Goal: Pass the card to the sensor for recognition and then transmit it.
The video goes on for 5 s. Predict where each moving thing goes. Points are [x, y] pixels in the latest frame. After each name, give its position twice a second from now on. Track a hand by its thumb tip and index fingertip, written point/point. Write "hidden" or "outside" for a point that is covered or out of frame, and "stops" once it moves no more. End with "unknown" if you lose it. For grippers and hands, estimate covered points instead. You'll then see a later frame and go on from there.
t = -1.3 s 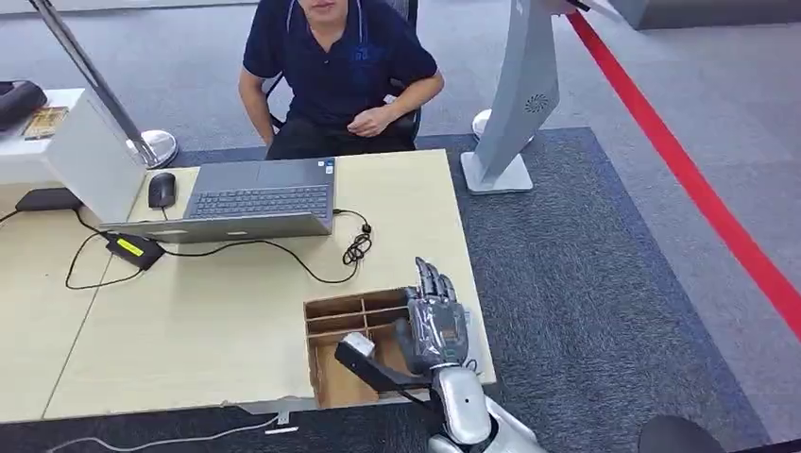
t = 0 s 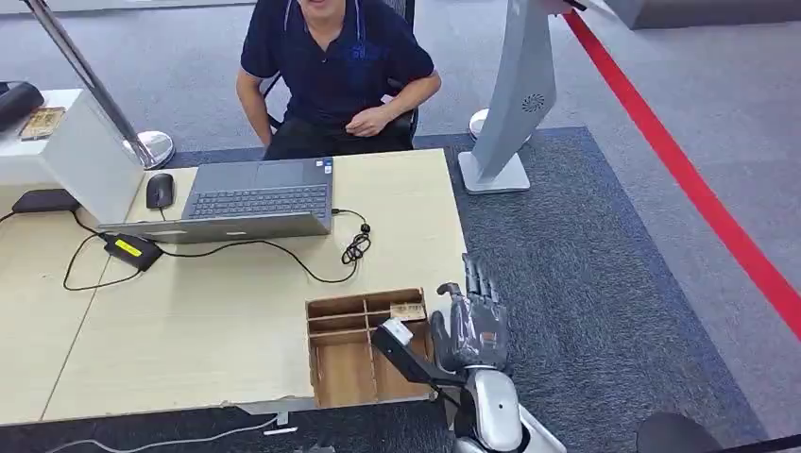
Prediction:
right robot hand: [436, 314]/[439, 290] [435, 315]/[440, 285] [434, 315]/[440, 280] [432, 316]/[440, 276] [426, 320]/[434, 276] [420, 325]/[429, 275] [418, 325]/[427, 273] [416, 325]/[427, 271] [414, 322]/[425, 270] stops
human hand on the right: [352, 119]/[345, 129] [357, 108]/[351, 116] [362, 97]/[356, 103] [367, 90]/[360, 94] [366, 95]/[359, 99] [366, 100]/[358, 105] stops
human hand on the left: [273, 148]/[270, 156] [279, 140]/[275, 148] [284, 132]/[280, 140] [289, 125]/[284, 134] stops

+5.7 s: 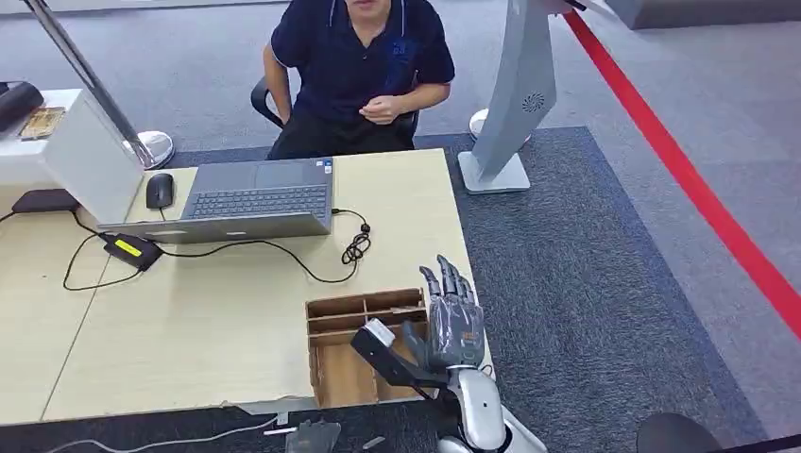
right robot hand: [407, 324]/[421, 268] [410, 322]/[418, 275] [409, 323]/[419, 277] [408, 328]/[419, 279] [402, 325]/[413, 276] [403, 330]/[413, 282] [403, 330]/[414, 283] [408, 331]/[418, 283] stops

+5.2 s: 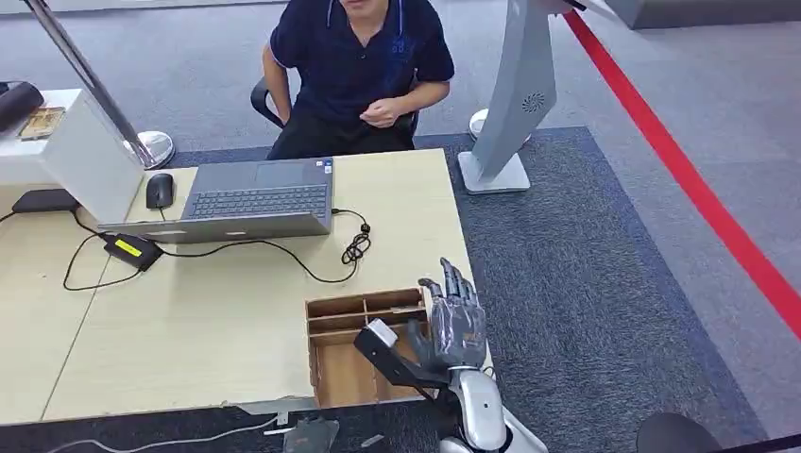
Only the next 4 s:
tan printed card: [405, 309] [405, 309] [406, 310] [408, 313] [409, 312] [409, 309] [416, 298] [450, 276] [483, 253]
yellow printed card: hidden hidden hidden hidden hidden hidden [391, 120] [430, 163] [469, 205]
right robot hand: [413, 323]/[421, 282] [408, 321]/[415, 281] [405, 320]/[410, 286] [410, 317]/[410, 307] [414, 317]/[413, 307] [417, 313]/[413, 303] [431, 301]/[424, 290] [466, 283]/[460, 271] [501, 265]/[496, 252]
left robot hand: [382, 437]/[338, 422] [382, 437]/[337, 422] [382, 437]/[337, 423] [382, 438]/[338, 424] [382, 438]/[338, 424] [381, 437]/[337, 424] [378, 435]/[333, 424] [372, 434]/[327, 428] [365, 433]/[322, 432]
human hand on the right: [368, 109]/[360, 116] [368, 109]/[360, 117] [368, 109]/[360, 118] [368, 109]/[360, 118] [368, 109]/[360, 118] [371, 109]/[364, 117] [392, 117]/[383, 123] [429, 157]/[416, 169] [466, 196]/[449, 215]
human hand on the left: [289, 124]/[284, 133] [289, 124]/[284, 133] [289, 124]/[284, 133] [289, 124]/[284, 133] [289, 124]/[284, 133] [289, 124]/[283, 134] [285, 129]/[277, 140] [277, 143]/[267, 152] [269, 158]/[258, 164]

